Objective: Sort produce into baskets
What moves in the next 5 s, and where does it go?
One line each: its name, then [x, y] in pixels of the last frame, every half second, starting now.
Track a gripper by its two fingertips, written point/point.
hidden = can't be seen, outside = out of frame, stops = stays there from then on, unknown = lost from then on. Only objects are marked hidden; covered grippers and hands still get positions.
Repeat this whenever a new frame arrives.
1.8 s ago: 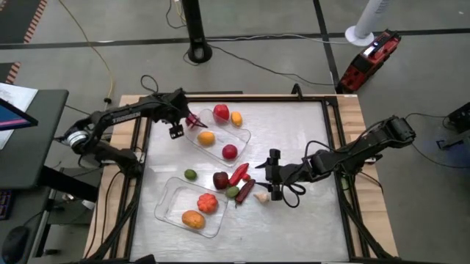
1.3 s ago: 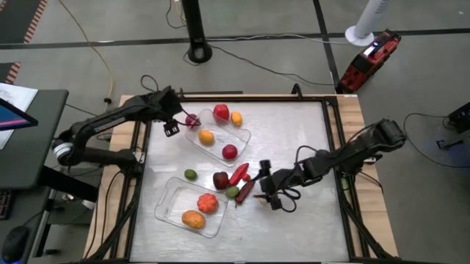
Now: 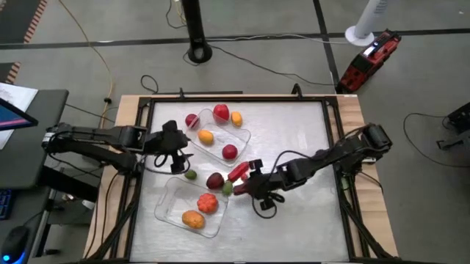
dark maroon chili pepper: [247, 187] [220, 193] [194, 200] [188, 202] stops
green lime: [190, 175] [190, 175] [190, 175] hidden hidden hidden hidden hidden hidden [214, 152] [215, 152]
robot's left gripper: [191, 140]/[194, 154] [188, 138]/[190, 151] [180, 152]/[185, 162] [184, 166]/[190, 175] [189, 166]/[196, 178] [188, 168]/[193, 178] [189, 167]/[192, 174] [204, 150]/[207, 160] [208, 133]/[212, 143] [205, 125]/[212, 138] [202, 138]/[207, 152]
robot's right gripper: [247, 191]/[245, 182] [218, 203]/[215, 194] [209, 200]/[204, 185] [234, 199]/[232, 184] [245, 195]/[243, 180] [244, 195]/[243, 181] [244, 195]/[243, 181] [254, 183]/[255, 168] [256, 178]/[257, 164] [256, 180]/[256, 166] [251, 182]/[251, 168]

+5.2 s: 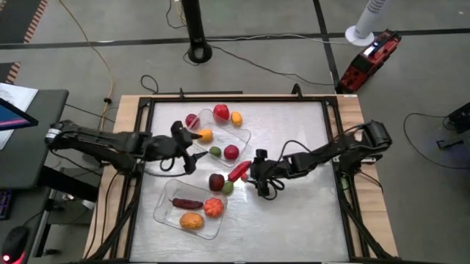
small strawberry: [245, 177] [245, 178] [249, 173] [239, 158] [227, 148] [220, 139] [223, 134] stops
bright red chili pepper: [239, 171] [239, 171] [239, 171] [239, 170] [239, 170] [239, 170] [239, 170] [238, 170] [237, 170] [237, 172] [235, 180]
dark red apple: [217, 182] [217, 182] [217, 182] [217, 182] [217, 182] [217, 182] [217, 182] [216, 182] [214, 181] [211, 177] [213, 173]
robot's left gripper: [203, 137]/[208, 152] [203, 144]/[208, 159] [203, 145]/[207, 160] [205, 145]/[210, 160] [194, 127]/[200, 145] [195, 130]/[200, 147] [195, 127]/[201, 144] [196, 128]/[202, 145] [196, 128]/[201, 145] [194, 127]/[200, 143] [189, 125]/[195, 142]
robot's right gripper: [246, 181]/[246, 168] [244, 183]/[243, 172] [248, 176]/[248, 171] [237, 157]/[238, 151] [220, 159]/[220, 153] [221, 148]/[224, 136] [243, 169]/[244, 156] [243, 172]/[244, 157] [243, 171]/[244, 162] [247, 168]/[248, 166] [245, 179]/[246, 176]

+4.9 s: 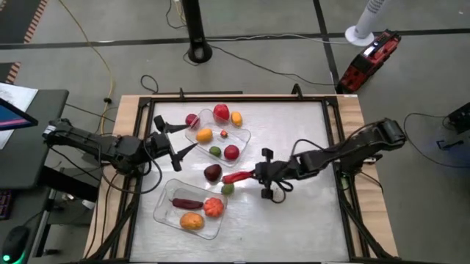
bright red chili pepper: [238, 177] [222, 193] [204, 208] [192, 205] stops
green lime: [228, 188] [228, 188] hidden [228, 188] [228, 188] [227, 188] [227, 188] [233, 182] [236, 162] [236, 151] [236, 144]
robot's left gripper: [190, 126]/[197, 142] [189, 127]/[195, 144] [188, 127]/[195, 143] [189, 128]/[195, 144] [189, 128]/[195, 144] [189, 128]/[195, 144] [189, 128]/[195, 144] [189, 128]/[195, 144] [192, 133]/[195, 151] [199, 139]/[202, 157] [198, 141]/[201, 159]
robot's right gripper: [248, 176]/[248, 173] [234, 188]/[234, 185] [218, 204]/[215, 194] [236, 196]/[234, 184] [231, 196]/[229, 184] [229, 196]/[226, 181] [227, 194]/[225, 181] [232, 187]/[231, 178] [239, 172]/[240, 162] [236, 153]/[239, 139] [260, 193]/[260, 179]

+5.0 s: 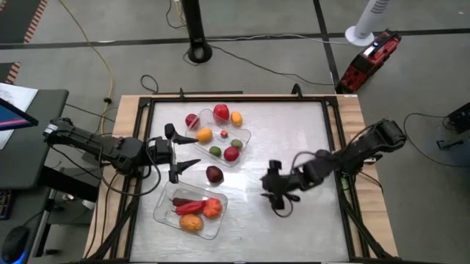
garlic bulb: hidden hidden [269, 189] [269, 184] [256, 185] [225, 199] [215, 203] stops
dark purple round vegetable: [322, 156] [322, 156] [322, 156] [322, 156] [322, 156] [322, 156] hidden [322, 156] [322, 156] [317, 158] [292, 166]
robot's left gripper: [198, 141]/[201, 159] [198, 141]/[201, 158] [198, 139]/[201, 156] [196, 138]/[199, 156] [197, 143]/[197, 162] [198, 149]/[196, 168] [198, 150]/[196, 169] [198, 150]/[197, 169] [198, 148]/[198, 167] stops
robot's right gripper: [260, 193]/[260, 179] [265, 192]/[266, 179] [264, 194]/[265, 184] [265, 188]/[266, 180] [255, 189]/[255, 180] [220, 203]/[218, 193] [216, 209]/[212, 194] [275, 188]/[275, 174] [311, 174]/[314, 158] [318, 164]/[323, 148] [324, 165]/[328, 151]

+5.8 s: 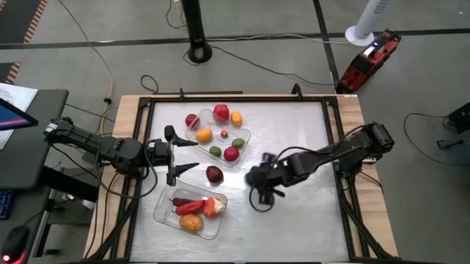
dark purple round vegetable: [253, 178] [228, 194] [203, 210] [210, 227] stops
red fruit with green stem: [192, 121] [192, 121] [192, 121] [192, 121] [192, 121] [191, 122] [191, 123] [190, 125] hidden hidden [207, 124]
robot's left gripper: [198, 144]/[199, 162] [190, 127]/[197, 141] [184, 123]/[191, 133] [174, 113]/[183, 120] [178, 111]/[181, 120] [184, 110]/[183, 124] [194, 113]/[190, 129] [194, 117]/[191, 131] [190, 116]/[188, 127] [185, 106]/[185, 118] [203, 116]/[205, 129]
robot's right gripper: [255, 188]/[257, 176] [223, 208]/[221, 195] [213, 215]/[208, 196] [233, 195]/[231, 176] [252, 176]/[251, 159] [255, 167]/[255, 152] [256, 167]/[256, 152] [256, 165]/[256, 150] [257, 165]/[257, 150] [261, 162]/[262, 147] [260, 160]/[262, 145]

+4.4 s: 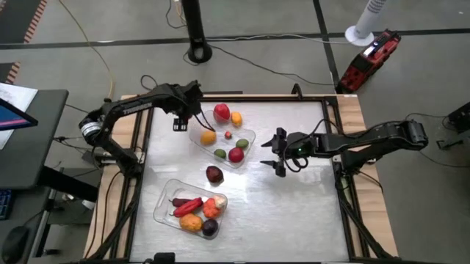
red fruit with green stem: hidden [207, 124] [211, 135] hidden [216, 142] [216, 142] [216, 142] [216, 142] hidden hidden [213, 144]
dark red apple: [214, 175] [214, 175] [214, 175] [214, 175] [214, 175] [214, 174] [215, 172] [217, 167] [223, 151] [228, 140] [228, 139]
robot's left gripper: [184, 107]/[184, 119] [199, 113]/[201, 126] [208, 131]/[210, 148] [214, 153]/[212, 170] [217, 166]/[214, 180] [216, 169]/[213, 180] [216, 167]/[214, 178] [216, 159]/[215, 170] [218, 131]/[220, 146] [213, 126]/[217, 142] [203, 109]/[210, 123]
robot's right gripper: [260, 161]/[261, 146] [260, 160]/[262, 145] [261, 161]/[262, 146] [261, 162]/[262, 147] [261, 168]/[262, 153] [261, 170]/[263, 155] [262, 170]/[263, 155] [262, 170]/[263, 155] [261, 170]/[263, 154] [260, 164]/[263, 149] [252, 115]/[256, 103]

